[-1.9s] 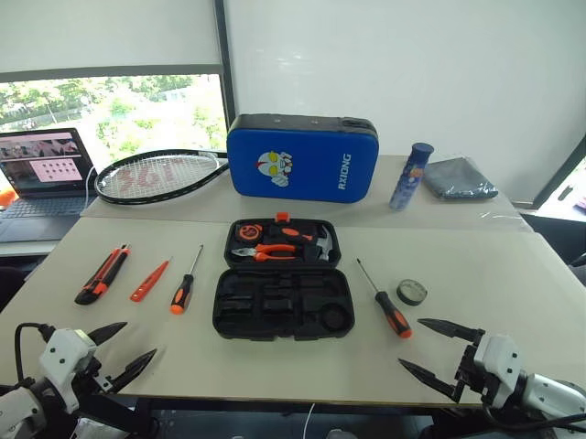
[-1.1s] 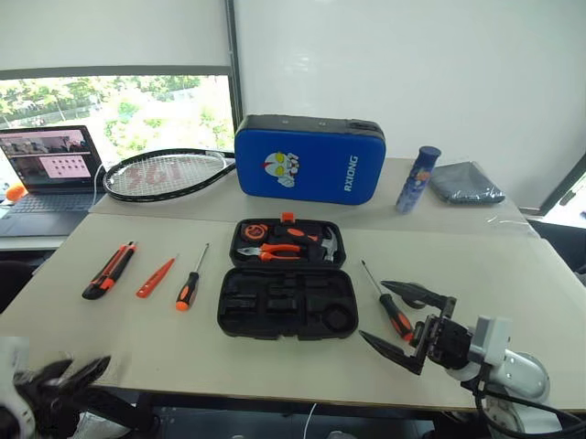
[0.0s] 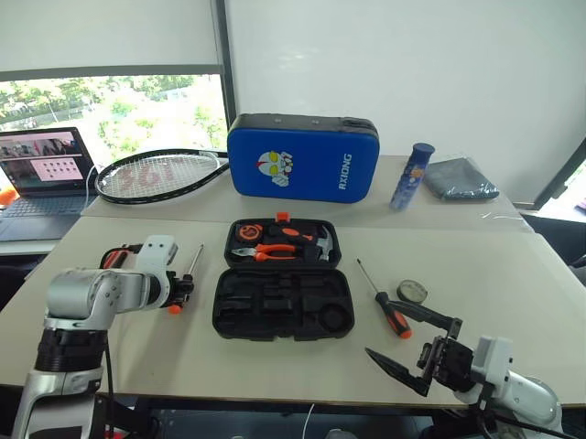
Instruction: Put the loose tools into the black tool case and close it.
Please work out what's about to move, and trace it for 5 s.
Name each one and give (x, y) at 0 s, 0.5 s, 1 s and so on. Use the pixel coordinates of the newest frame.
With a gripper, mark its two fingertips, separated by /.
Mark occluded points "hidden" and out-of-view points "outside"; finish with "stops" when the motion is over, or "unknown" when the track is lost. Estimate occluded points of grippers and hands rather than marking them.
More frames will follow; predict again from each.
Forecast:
orange and black screwdriver: (185, 285) (225, 217) (260, 263) (267, 277) (267, 275) stops
orange and black utility knife: (103, 274) (113, 269) (109, 270) (112, 269) stops
left gripper: (190, 280)/(191, 288) (229, 217)/(228, 228) (256, 261)/(252, 270) (266, 274)/(260, 282) (267, 272)/(260, 280) (266, 268)/(261, 276) (266, 262)/(263, 269) (268, 261)/(265, 269) (271, 265)/(267, 272) (262, 259)/(256, 277) (195, 279)/(199, 317)
right gripper: (385, 303)/(364, 348) (399, 306)/(375, 349) (405, 306)/(378, 348) (407, 310)/(379, 352) (404, 313)/(375, 356) (400, 315)/(372, 357) (396, 316)/(369, 359) (394, 315)/(368, 357) (402, 317)/(375, 358) (422, 323)/(393, 361) (471, 353)/(434, 379)

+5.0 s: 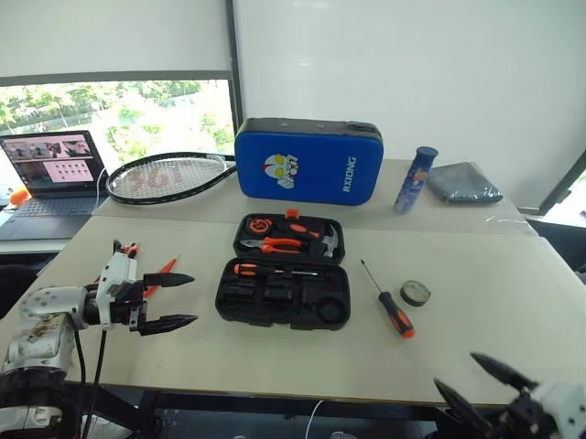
black tool case: (286, 272) (289, 273) (282, 271) (276, 271) (281, 270) (279, 270) (279, 270) (279, 271) (278, 271) (277, 272) (272, 272)
orange and black screwdriver: (268, 271) (272, 271) (265, 271) (259, 270) (264, 269) (262, 269) (262, 269) (262, 270) (261, 270) stops
orange and black screwdriver: (391, 305) (396, 308) (385, 290) (334, 264) (304, 280) (299, 280) (299, 280) (300, 281) (299, 282) stops
orange voltage tester pen: (160, 277) (160, 276) (153, 279) (147, 281) (152, 277) (150, 278) (151, 278) (151, 277) (149, 278) (148, 279) (143, 282)
orange and black utility knife: (114, 271) (114, 269) (105, 273) (98, 277) (103, 272) (101, 273) (101, 273) (101, 273) (101, 273) (98, 275) (92, 278)
left gripper: (195, 279)/(199, 317) (208, 292)/(211, 331) (201, 292)/(207, 332) (198, 290)/(210, 326) (202, 295)/(217, 329) (202, 296)/(217, 330) (202, 295)/(217, 329) (202, 294)/(217, 329) (203, 292)/(219, 326) (202, 293)/(219, 326) (199, 297)/(215, 329)
right gripper: (471, 353)/(434, 379) (409, 305)/(387, 325) (400, 291)/(385, 306) (347, 262)/(343, 276) (318, 272)/(317, 286) (310, 272)/(310, 285) (314, 271)/(315, 286) (318, 270)/(320, 286) (306, 272)/(306, 278) (299, 273)/(299, 280) (288, 277)/(289, 283)

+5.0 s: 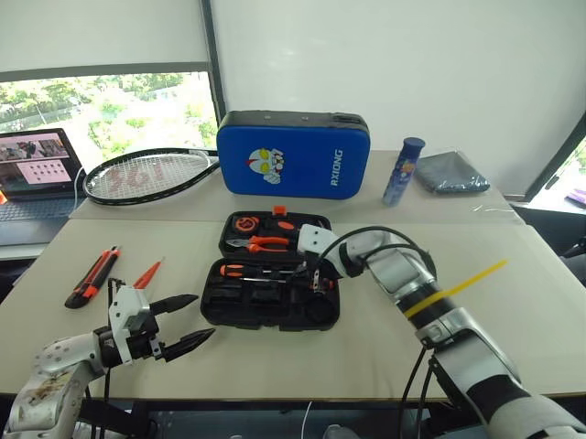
black tool case: (272, 272) (276, 272) (282, 272) (281, 271) (284, 271) stops
orange and black screwdriver: (256, 271) (259, 271) (265, 271) (265, 270) (268, 269) stops
orange and black screwdriver: (295, 283) (299, 283) (304, 284) (304, 284) stops
orange voltage tester pen: (143, 282) (146, 282) (153, 278) (152, 277) (155, 274) (235, 258) (254, 281) stops
orange and black utility knife: (92, 278) (96, 277) (106, 272) (104, 271) (107, 268) hidden (105, 269) (109, 268) stops
roll of black tape: hidden (409, 290) (414, 293) (416, 293) (419, 293) (424, 295) (416, 291) stops
left gripper: (199, 297)/(215, 329) (79, 340)/(114, 354) (78, 299)/(116, 307) (147, 276)/(156, 281) (162, 269)/(163, 274) (237, 252)/(234, 265) (255, 275)/(249, 284) (257, 278)/(252, 288) (265, 273)/(260, 278) stops
right gripper: (288, 277)/(289, 283) (360, 279)/(349, 313) (374, 280)/(359, 324) (360, 275)/(346, 321) (362, 280)/(346, 327) (384, 283)/(365, 328) (382, 283)/(361, 327) stops

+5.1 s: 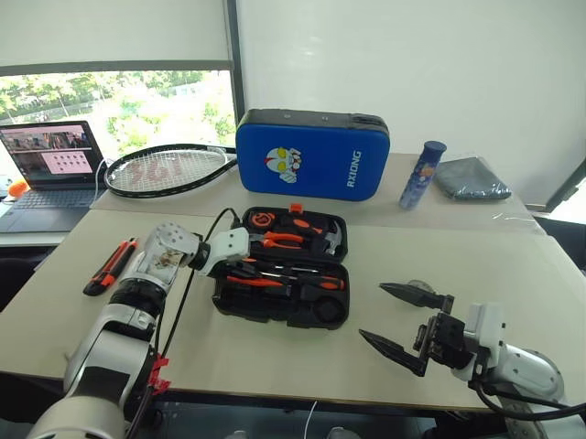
orange and black utility knife: (111, 267) (112, 271) (103, 274) (116, 267) (104, 273) (108, 272) (166, 231) (250, 289) (264, 298) (268, 299) (267, 303)
left gripper: (262, 274)/(257, 279) (261, 282)/(256, 287) (157, 276)/(173, 294) (26, 348)/(73, 345) (112, 261)/(109, 270) (124, 269)/(123, 275) (165, 227)/(175, 241) (246, 281)/(242, 303) (256, 290)/(253, 308) (260, 291)/(256, 307) (273, 276)/(262, 315)
right gripper: (379, 284)/(358, 329) (377, 285)/(357, 328) (369, 283)/(353, 327) (363, 278)/(347, 324) (357, 270)/(341, 316) (358, 276)/(339, 321) (363, 284)/(346, 329) (368, 295)/(351, 340) stops

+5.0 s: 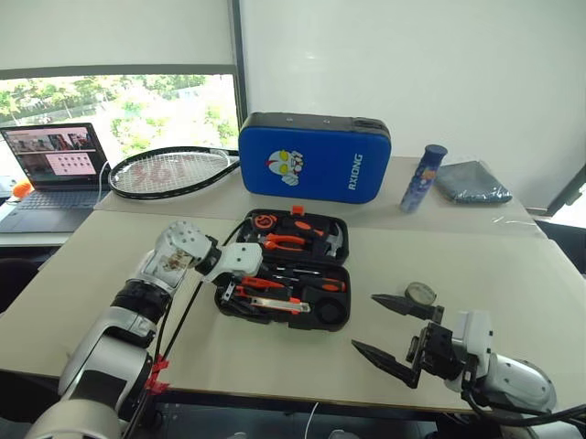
roll of black tape: (420, 294) (420, 294) (420, 294) (419, 294) (420, 295) (423, 295) (419, 295) (419, 294) (418, 293) (409, 295) (359, 301)
left gripper: (273, 276)/(262, 315) (259, 271)/(256, 292) (265, 281)/(261, 293) (271, 291)/(266, 296) (270, 294)/(266, 299) (277, 294)/(272, 300) (264, 297)/(259, 302) (248, 293)/(246, 312) (233, 290)/(234, 323) (224, 289)/(227, 331) (224, 294)/(229, 334)
right gripper: (371, 296)/(351, 340) (374, 301)/(353, 345) (373, 299)/(352, 343) (373, 298)/(352, 342) (376, 297)/(356, 341) (383, 299)/(362, 342) (414, 313)/(389, 352) (412, 304)/(394, 334) (410, 294)/(398, 316) (402, 292)/(395, 304) (355, 297)/(349, 313)

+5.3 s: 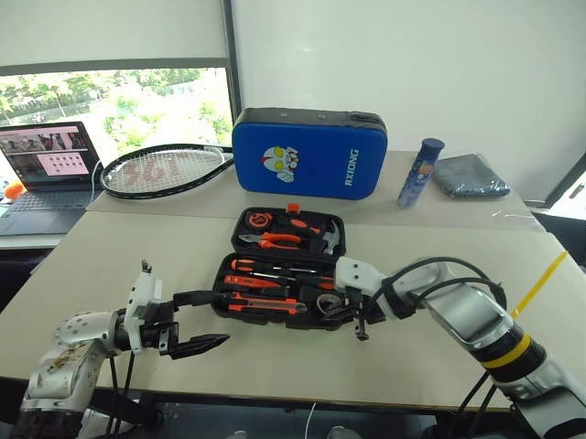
black tool case: (284, 269) (283, 269) (282, 269) (282, 270) (281, 282) (280, 294) stops
orange and black screwdriver: (267, 267) (266, 267) (266, 267) (266, 268) (263, 282) (261, 292) stops
orange and black screwdriver: (306, 282) (305, 281) (304, 281) (304, 281) (305, 295) (304, 306) stops
orange voltage tester pen: (253, 282) (252, 282) (252, 282) (252, 284) (250, 299) (247, 311) stops
orange and black utility knife: (264, 304) (263, 304) (263, 303) (263, 305) (263, 322) (260, 336) stops
roll of black tape: (330, 305) (327, 310) (326, 309) (327, 310) (331, 325) (331, 339) stops
left gripper: (224, 296)/(230, 337) (221, 288)/(228, 326) (182, 262)/(194, 272) (208, 273)/(210, 282) (214, 293)/(213, 302) (196, 301)/(202, 311) (208, 268)/(213, 274) (234, 258)/(234, 263) (238, 259)/(237, 265) (232, 259)/(232, 264) (229, 258)/(228, 263)
right gripper: (327, 300)/(321, 318) (322, 289)/(319, 324) (363, 296)/(360, 307) (352, 288)/(351, 297) (350, 301)/(350, 309) (366, 309)/(361, 321) (356, 278)/(354, 286) (347, 262)/(348, 268) (335, 267)/(336, 273) (334, 264)/(334, 271) (335, 261)/(335, 268)

